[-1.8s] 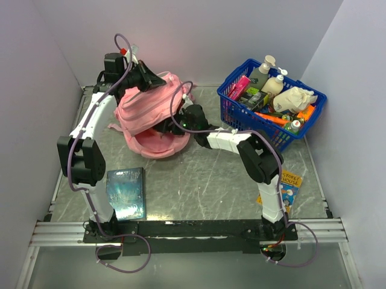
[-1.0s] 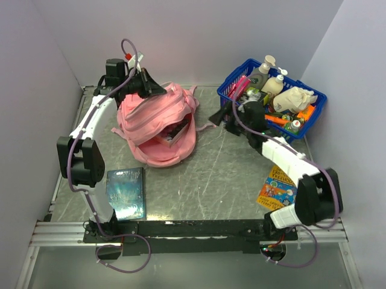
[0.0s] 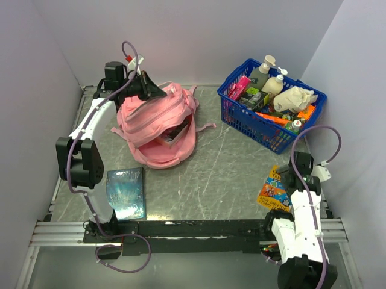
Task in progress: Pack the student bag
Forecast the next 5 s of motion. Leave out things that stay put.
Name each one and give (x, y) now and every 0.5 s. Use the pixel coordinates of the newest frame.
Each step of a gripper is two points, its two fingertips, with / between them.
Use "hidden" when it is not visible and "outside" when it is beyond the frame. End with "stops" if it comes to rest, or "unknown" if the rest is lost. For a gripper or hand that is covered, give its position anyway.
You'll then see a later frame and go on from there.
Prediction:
yellow Treehouse paperback: (279, 190) (279, 190) (279, 190) (275, 187) (258, 179) (242, 175) (224, 163) (216, 160) (210, 159) stops
robot's right gripper: (282, 175)/(290, 193) (286, 182)/(293, 202) (301, 184)/(305, 204) (287, 182)/(291, 202) (264, 172)/(273, 190) (240, 170)/(254, 184) (229, 165)/(236, 173) (220, 162)/(225, 167) (219, 167)/(223, 169) (222, 161)/(222, 161) (220, 162)/(234, 168)

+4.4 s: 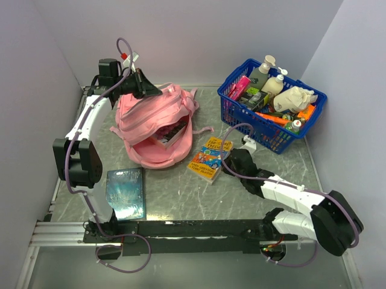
yellow Treehouse paperback: (210, 159) (211, 159) (208, 158) (202, 156) (196, 157) (191, 158) (185, 157) (180, 156) (178, 156) (195, 157) (210, 163)
dark patterned book: (168, 132) (169, 133) (169, 133) (169, 134) (169, 135) (169, 137) (165, 138) (161, 138) (159, 137) (166, 133) hidden
robot's left gripper: (161, 92)/(161, 92) (162, 93)/(162, 93) (162, 94)/(162, 94) (165, 95)/(165, 95) (171, 101)/(171, 101) (171, 102)/(171, 102) (171, 103)/(171, 103) (171, 104)/(171, 104) (171, 104)/(171, 104) (163, 94)/(163, 94) (167, 96)/(167, 96)
robot's right gripper: (222, 162)/(222, 162) (220, 162)/(234, 168) (216, 156)/(228, 161) (209, 149)/(220, 154) (201, 149)/(209, 153) (200, 155)/(205, 157) (192, 151)/(199, 153) (188, 153)/(192, 154) (190, 156)/(190, 156) (202, 144)/(202, 144) (201, 134)/(201, 134)

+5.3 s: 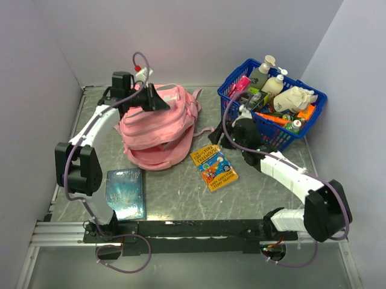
robot's left gripper: (170, 107)/(170, 107) (177, 120)/(177, 120) (178, 115)/(184, 119) (190, 173)/(191, 175) (195, 170)/(196, 171) (196, 170)/(197, 170) (200, 167)/(200, 168) (198, 165)/(198, 166) (199, 162)/(199, 162) (180, 121)/(190, 133) (164, 126)/(176, 141)
robot's right gripper: (209, 136)/(221, 139) (212, 161)/(227, 165) (215, 161)/(231, 163) (216, 163)/(229, 166) (216, 161)/(228, 166) (216, 156)/(225, 160) (205, 154)/(212, 155) (211, 166)/(220, 165) (215, 166)/(216, 166) (221, 163)/(223, 163) (221, 163)/(223, 163)

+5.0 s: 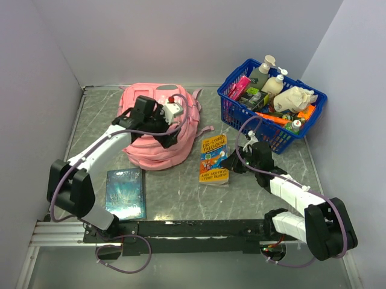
yellow Treehouse paperback: (214, 160) (213, 162) (213, 161) (211, 159) (206, 153) (192, 143) (181, 141) hidden hidden hidden hidden
robot's left gripper: (166, 128)/(177, 142) (154, 125)/(165, 141) (151, 122)/(159, 137) (155, 127)/(155, 127) (159, 113)/(159, 113) (164, 114)/(164, 114) stops
robot's right gripper: (221, 163)/(223, 163) (220, 165)/(222, 165) (219, 164)/(221, 165) (218, 162)/(220, 163) (216, 158)/(217, 158) (199, 141)/(200, 143) (177, 130)/(181, 133) (188, 134)/(190, 136) (189, 136)/(189, 136) (196, 141)/(196, 141) (182, 138)/(182, 138)

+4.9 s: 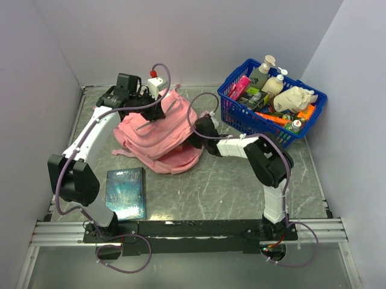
pink backpack: (157, 130) (157, 129) (156, 128) (155, 126) stops
teal hardcover book: (125, 194) (125, 194) (125, 194) (125, 194) (125, 194) (125, 194) (125, 194) (125, 193) (125, 193) (128, 190) (131, 188)
robot's left gripper: (166, 117)/(166, 117) (167, 118)/(167, 118) (156, 108)/(166, 114) (104, 119)/(114, 125) (104, 175)/(111, 179) (103, 188)/(110, 192) (110, 184)/(116, 189) (111, 183)/(116, 187) (112, 180)/(117, 184) (113, 171)/(118, 176) (125, 164)/(128, 169)
robot's right gripper: (185, 139)/(185, 139) (179, 137)/(182, 139) (188, 140)/(200, 141) (155, 175)/(164, 167) (138, 185)/(148, 180) (133, 185)/(145, 180) (131, 185)/(145, 181) (130, 185)/(145, 181) (131, 184)/(146, 181) (131, 180)/(143, 178) (132, 158)/(143, 154)

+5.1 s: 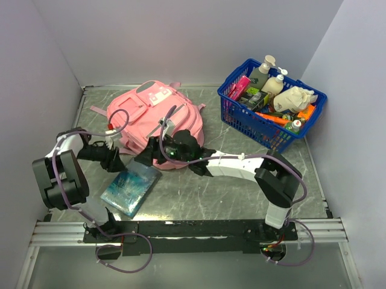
teal hardcover book: (131, 187) (130, 187) (130, 187) (129, 189) (130, 192) (130, 193) (132, 194) (136, 197) (142, 198) stops
robot's left gripper: (124, 164)/(127, 169) (112, 172)/(116, 178) (119, 175)/(122, 181) (124, 174)/(128, 179) (132, 171)/(134, 178) (116, 147)/(120, 153) (101, 149)/(106, 155) (98, 151)/(104, 157) (108, 153)/(112, 160) (106, 179)/(110, 185) (116, 181)/(119, 190)
robot's right gripper: (134, 159)/(145, 155) (149, 175)/(162, 171) (148, 175)/(161, 171) (144, 176)/(154, 174) (150, 183)/(157, 181) (146, 176)/(152, 170) (123, 171)/(131, 160) (133, 178)/(138, 170) (171, 183)/(171, 183) (186, 183)/(186, 183) (175, 196)/(175, 196)

